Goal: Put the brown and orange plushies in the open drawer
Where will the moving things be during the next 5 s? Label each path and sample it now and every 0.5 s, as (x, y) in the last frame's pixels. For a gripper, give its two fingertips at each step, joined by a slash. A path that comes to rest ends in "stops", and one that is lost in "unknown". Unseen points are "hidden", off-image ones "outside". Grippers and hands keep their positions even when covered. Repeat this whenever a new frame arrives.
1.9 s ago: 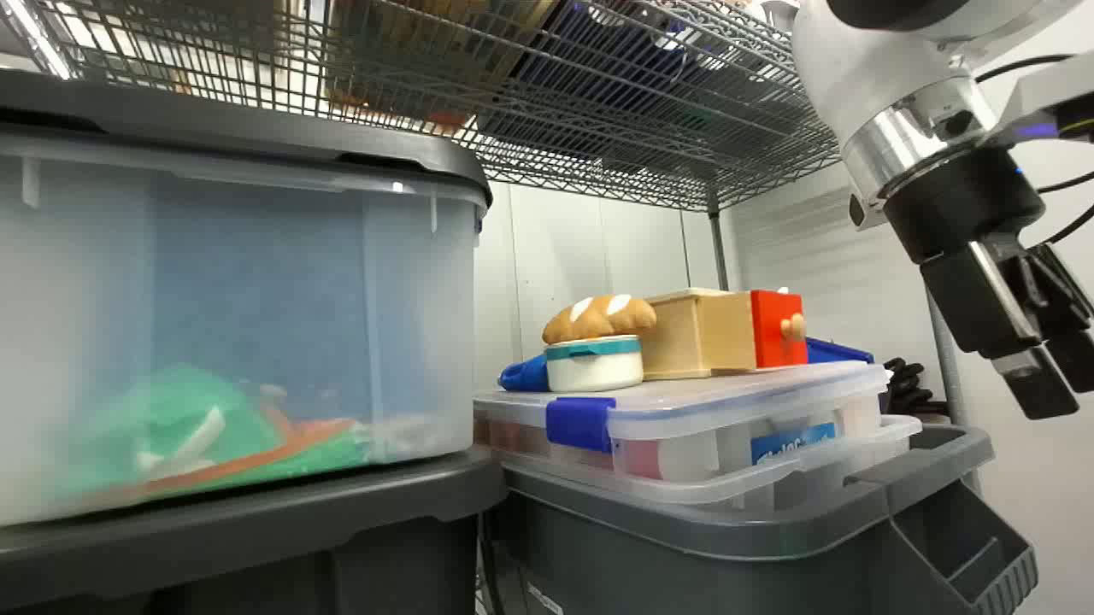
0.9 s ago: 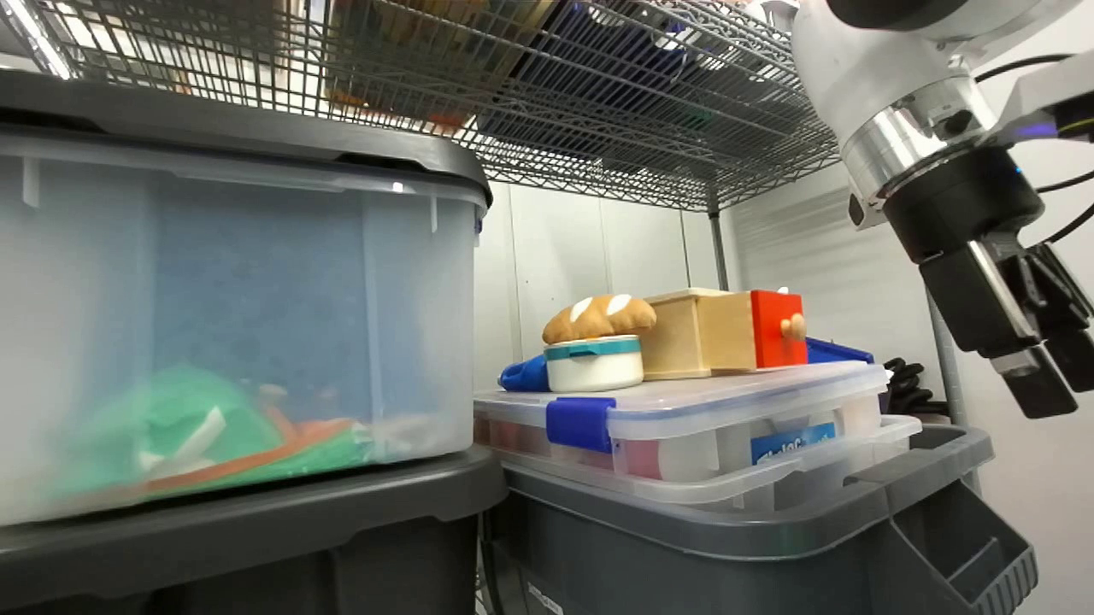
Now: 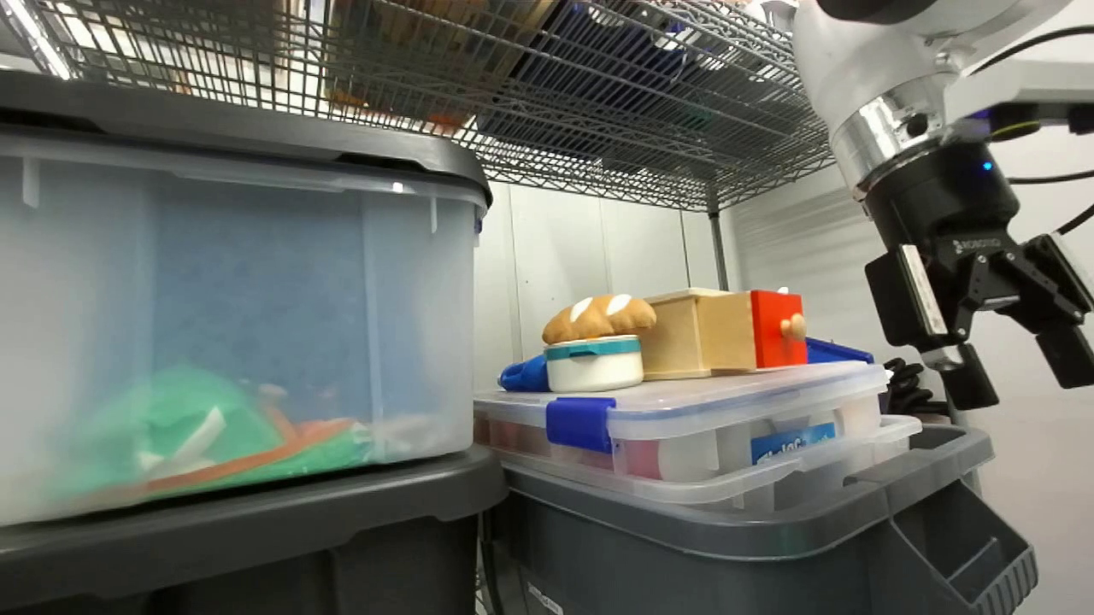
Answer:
gripper: (1081, 387)/(985, 408) (1072, 389)/(961, 410) (1066, 389)/(964, 408) (1022, 352)/(936, 364) (975, 302)/(898, 306) (901, 297)/(828, 296) (825, 297)/(757, 292) (767, 299)/(703, 296) (715, 299)/(653, 296) (680, 296)/(619, 293) (665, 300)/(606, 298)

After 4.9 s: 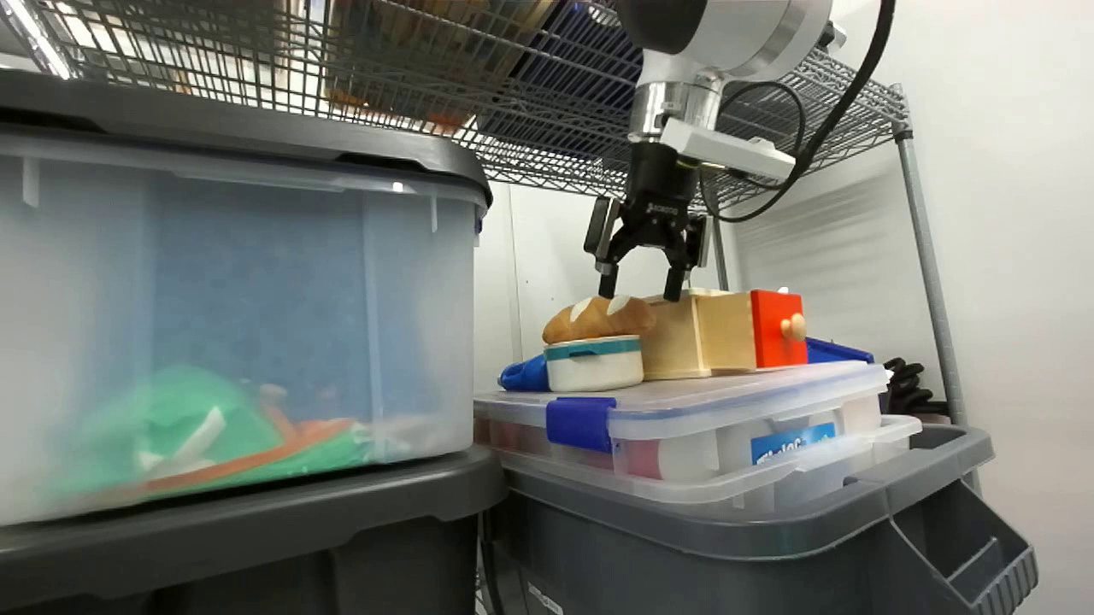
brown bread plushie: (598, 319) (598, 319) (600, 319) (601, 319) (601, 319) (600, 319) (599, 319) (604, 316) (622, 307) (648, 276) (663, 269)
gripper: (669, 299)/(609, 297) (656, 296)/(598, 293) (649, 286)/(592, 282) (646, 310)/(593, 311) (639, 316)/(591, 321) (633, 311)/(587, 315) (617, 317)/(596, 319) (610, 315)/(605, 315) (629, 302)/(623, 303) (660, 267)/(654, 267) (675, 263)/(669, 262)

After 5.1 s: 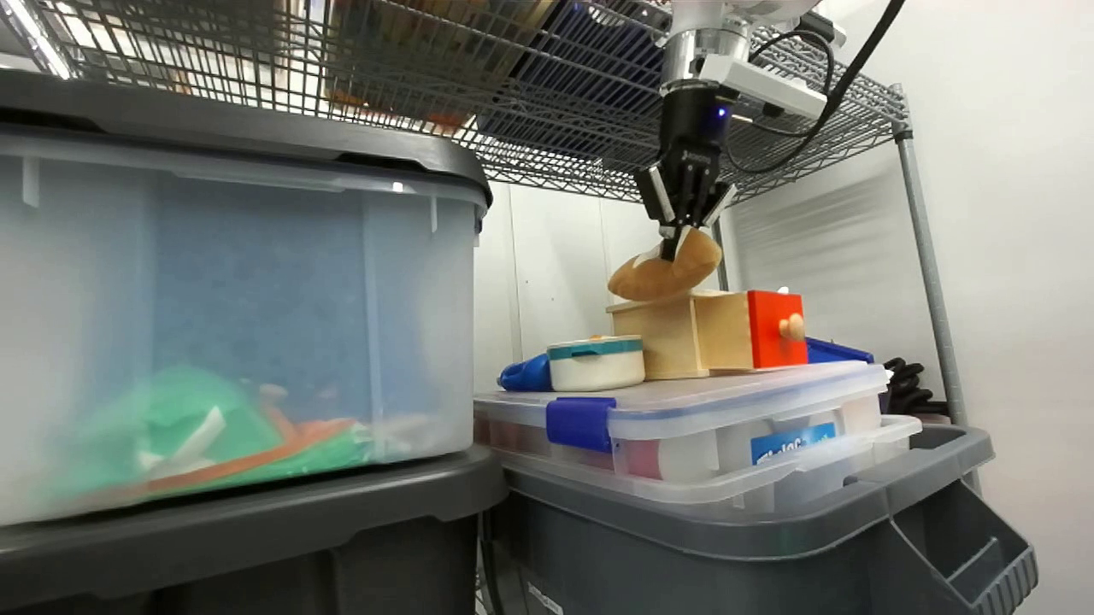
brown bread plushie: (665, 268) (707, 240) (745, 215) (771, 210) (800, 210) (800, 217) (796, 223) (802, 227) (811, 229) (818, 237) (822, 248)
gripper: (677, 261)/(671, 261) (717, 238)/(711, 237) (759, 205)/(752, 204) (784, 204)/(776, 203) (814, 204)/(806, 203) (814, 209)/(805, 208) (805, 218)/(796, 218) (812, 220)/(803, 220) (826, 219)/(818, 220) (828, 230)/(820, 230) (831, 240)/(824, 241)

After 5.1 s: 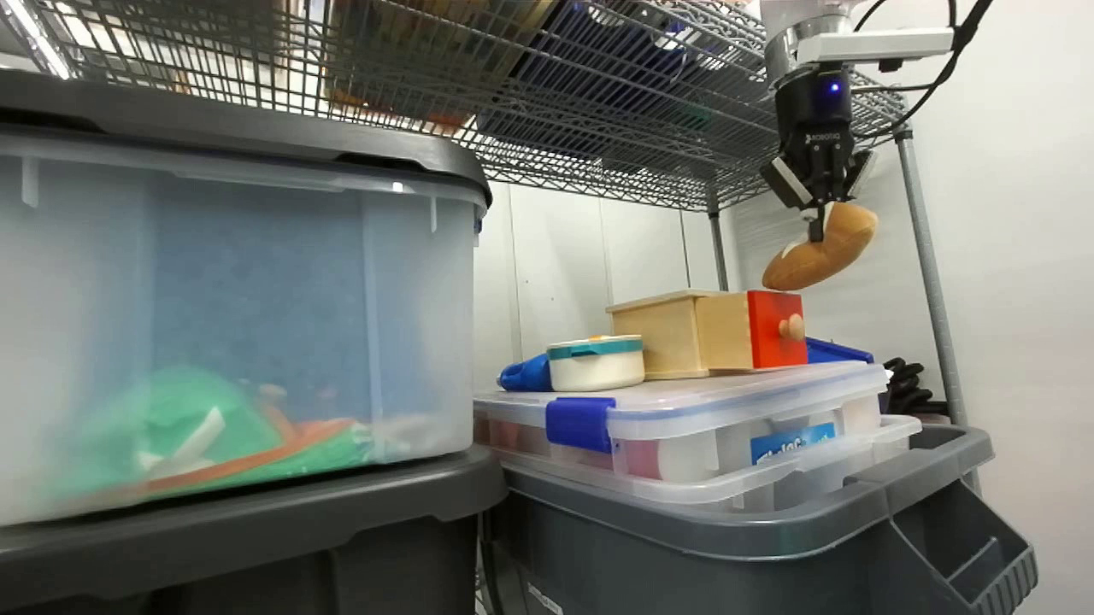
brown bread plushie: (822, 249) (809, 253) (801, 256) (794, 257) (789, 259) (785, 261) (781, 262) (779, 263) (779, 263) (781, 263) (1043, 425)
gripper: (831, 241)/(824, 242) (819, 243)/(812, 244) (807, 247)/(800, 247) (803, 248)/(796, 249) (794, 254)/(787, 254) (788, 257)/(781, 258) (786, 257)/(779, 258) (786, 257)/(779, 258) (791, 256)/(775, 258) (807, 248)/(756, 255) (813, 242)/(749, 251)

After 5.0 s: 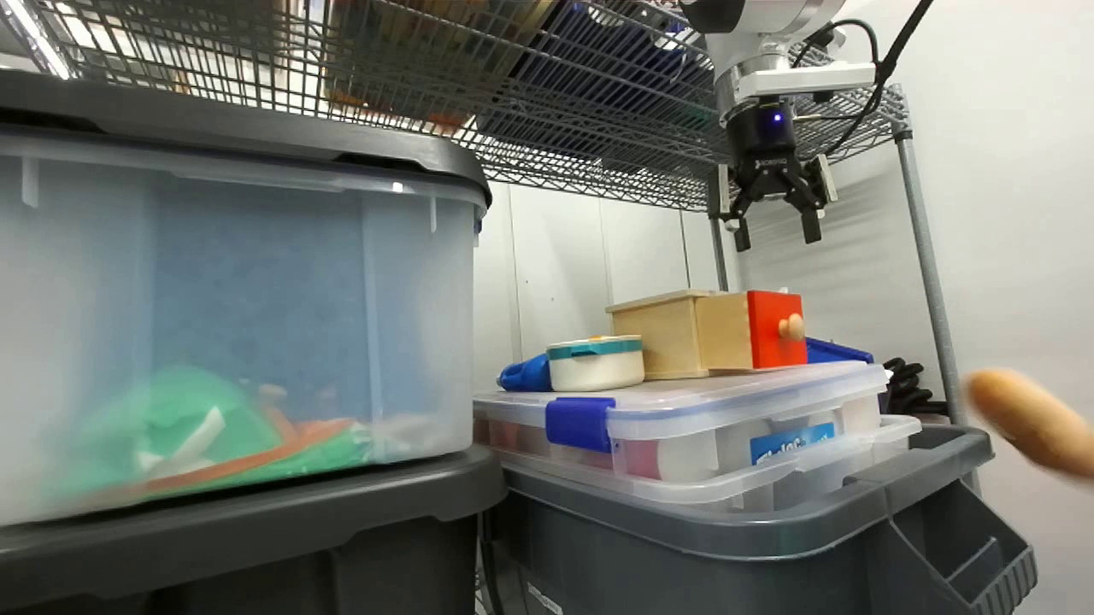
gripper: (813, 242)/(749, 251) (813, 242)/(748, 251) (813, 241)/(748, 250) (810, 241)/(744, 250) (811, 255)/(743, 264) (813, 268)/(742, 276) (791, 274)/(720, 277) (759, 285)/(690, 282) (733, 286)/(666, 282) (700, 298)/(635, 294) (678, 308)/(614, 305)

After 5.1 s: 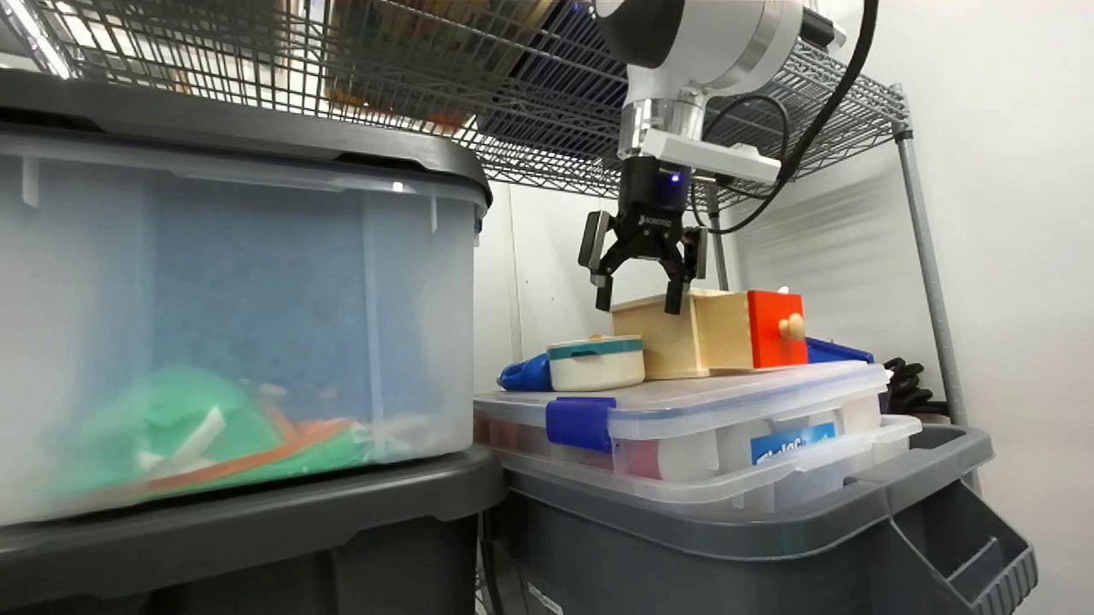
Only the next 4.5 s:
gripper: (670, 312)/(607, 309) (651, 309)/(589, 306) (642, 316)/(581, 313) (634, 323)/(574, 320) (626, 327)/(567, 325) (619, 333)/(560, 331) (616, 337)/(562, 336) (610, 346)/(574, 346) (594, 348)/(590, 348) (590, 340)/(589, 340)

